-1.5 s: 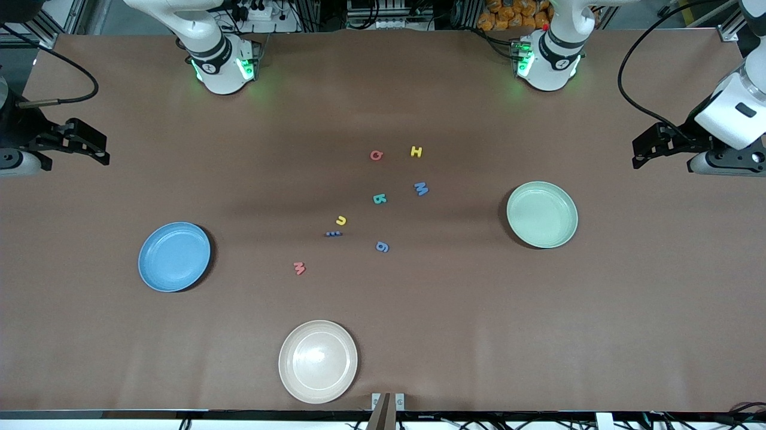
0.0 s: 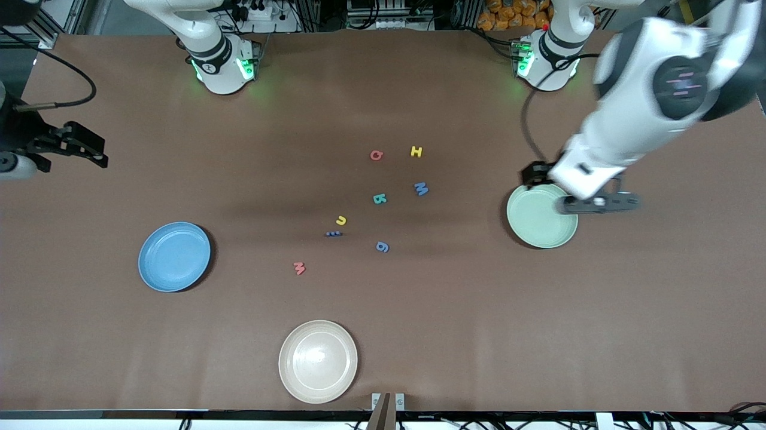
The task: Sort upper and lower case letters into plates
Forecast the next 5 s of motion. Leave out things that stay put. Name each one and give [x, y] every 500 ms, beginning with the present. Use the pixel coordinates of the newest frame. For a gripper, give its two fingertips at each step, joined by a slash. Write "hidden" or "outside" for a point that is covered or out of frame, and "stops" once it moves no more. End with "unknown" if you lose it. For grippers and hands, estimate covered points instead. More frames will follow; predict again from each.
robot's left gripper: [529, 188]/[571, 186] [459, 201]/[493, 185] [419, 212]/[443, 191] [410, 204]/[432, 186] [411, 203]/[433, 186] [407, 200]/[427, 185] [408, 199]/[422, 187] [410, 198]/[419, 192] [417, 200]/[426, 194] [433, 203]/[443, 196] [484, 198]/[496, 194]
robot's right gripper: [53, 169]/[105, 165] [80, 197]/[128, 192] [93, 202]/[139, 196] [121, 225]/[167, 215] [109, 235]/[154, 228] [134, 246]/[174, 239] [180, 272]/[217, 261] [253, 280]/[284, 266] [282, 272]/[311, 258] stops

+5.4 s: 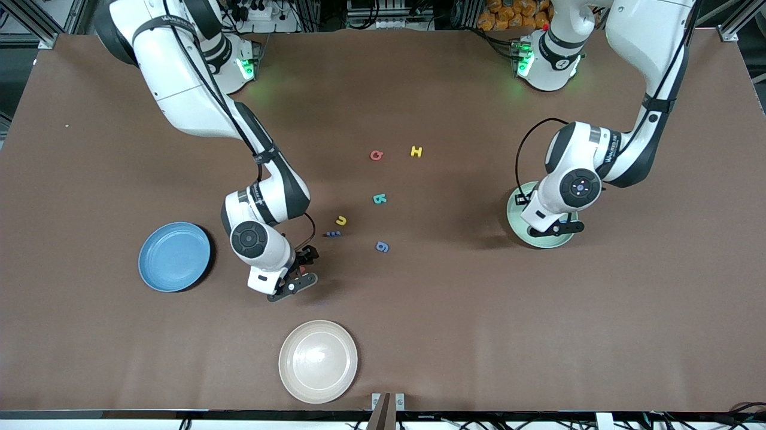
red lowercase w: [299, 268] [299, 268] hidden hidden hidden [153, 270] hidden [166, 274] stops
robot's left gripper: [527, 201]/[540, 199] [506, 200]/[537, 196] [456, 194]/[485, 183] [410, 164]/[441, 165] [401, 157]/[428, 170] [403, 144]/[429, 156] [403, 144]/[428, 153] [406, 146]/[427, 153] [408, 146]/[419, 151] [409, 147]/[419, 151] [429, 155]/[439, 158]
robot's right gripper: [280, 271]/[309, 258] [282, 270]/[310, 258] [287, 267]/[299, 262] [264, 275]/[273, 271] [165, 270]/[175, 269] [143, 260]/[160, 258] [163, 261]/[196, 255] [215, 254]/[248, 258] [250, 248]/[278, 265] [285, 240]/[305, 264] [301, 233]/[317, 260]

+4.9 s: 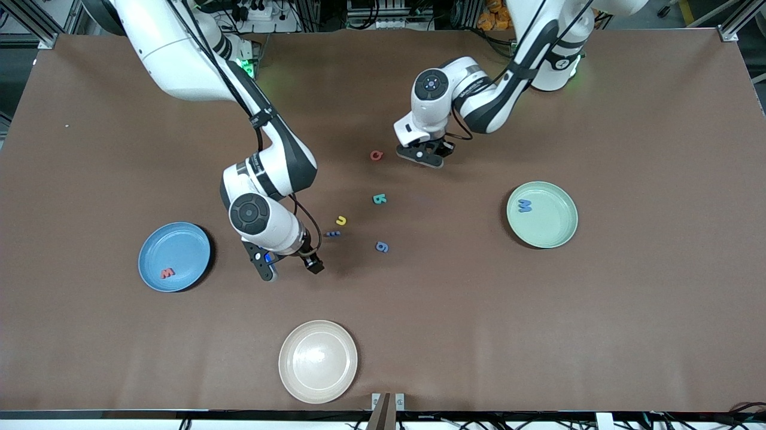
blue lowercase m: [333, 234] [333, 234] hidden hidden hidden hidden hidden hidden hidden hidden [200, 259]
robot's left gripper: [424, 153]/[433, 157] [462, 167]/[472, 171] [537, 191]/[548, 196] [538, 192]/[560, 204] [507, 189]/[537, 200] [484, 185]/[515, 194] [468, 183]/[499, 189] [434, 185]/[465, 182] [395, 201]/[424, 190] [383, 213]/[410, 201] [369, 208]/[396, 196]
robot's right gripper: [301, 233]/[317, 261] [307, 229]/[322, 256] [325, 222]/[339, 249] [328, 223]/[341, 250] [327, 221]/[339, 248] [328, 222]/[338, 243] [334, 231]/[335, 234] [305, 240]/[307, 242] [210, 254]/[212, 256] [180, 246]/[183, 248] [163, 240]/[184, 254]

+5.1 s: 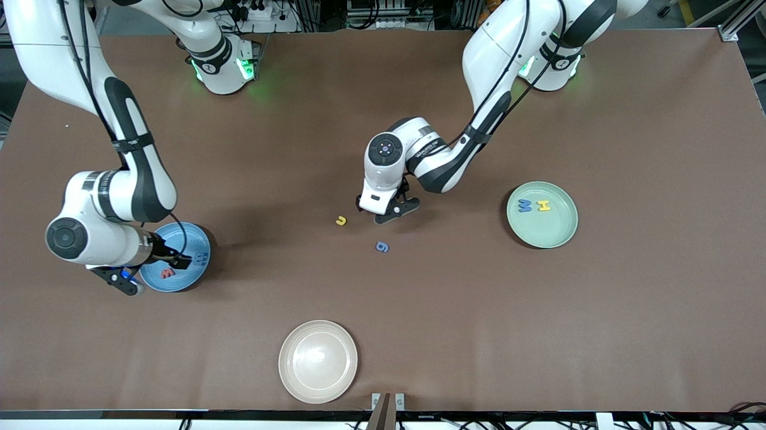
robot's left gripper: [368, 208]/[394, 196] [367, 208]/[390, 198] [367, 206]/[384, 199] [371, 207]/[382, 202] [402, 213]/[413, 209] [461, 207]/[474, 206] [526, 203]/[538, 205] [535, 211]/[548, 214] [530, 214]/[552, 222] [495, 211]/[525, 211] [461, 200]/[490, 194]
robot's right gripper: [164, 240]/[187, 255] [212, 245]/[242, 256] [245, 241]/[276, 251] [251, 241]/[281, 252] [291, 229]/[321, 238] [317, 218]/[346, 227] [324, 215]/[351, 225] [323, 214]/[350, 226] [325, 213]/[352, 225] [332, 216]/[349, 223] [337, 219]/[345, 222]

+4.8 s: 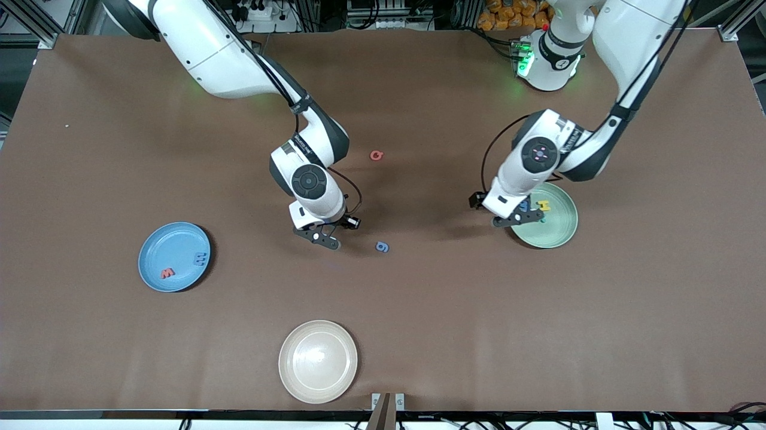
robot's left gripper: [478, 207]/[508, 202] [440, 193]/[469, 185] [397, 167]/[424, 157] [367, 159]/[391, 145] [365, 166]/[387, 152] [367, 164]/[381, 156] stops
robot's right gripper: [337, 219]/[345, 222] [325, 228]/[333, 232] [237, 257]/[246, 259] [159, 253]/[168, 254] [146, 247]/[173, 250] [160, 250]/[191, 252] [188, 251]/[219, 256] [205, 250]/[237, 256] [207, 253]/[238, 260] stops

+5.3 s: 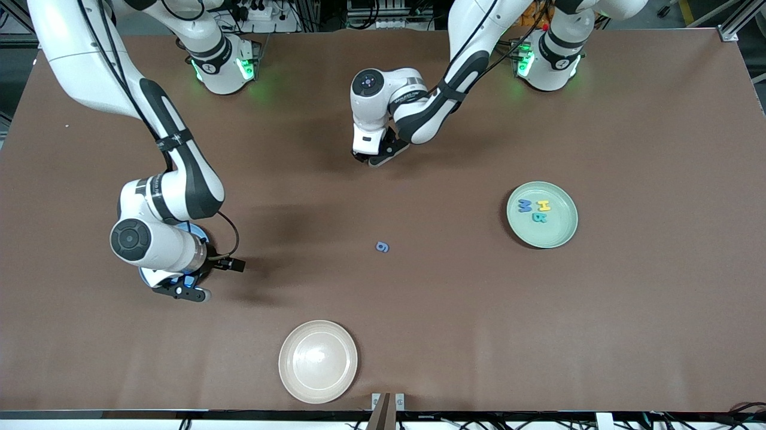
robot's left gripper: [369, 161]/[379, 154] [386, 173]/[397, 167] [441, 198]/[454, 193] [525, 214]/[539, 212] [560, 222]/[574, 222] [558, 224]/[576, 224] [555, 228]/[589, 228] [570, 236]/[609, 236] [588, 241]/[632, 242] [618, 224]/[667, 226] [662, 202]/[712, 200]
robot's right gripper: [207, 257]/[239, 264] [214, 257]/[245, 265] [257, 252]/[287, 261] [336, 242]/[365, 255] [355, 240]/[382, 253] [362, 237]/[389, 251] [365, 237]/[387, 249] [373, 242]/[383, 248] [353, 257]/[363, 263] [266, 276]/[279, 280] [193, 262]/[206, 263]

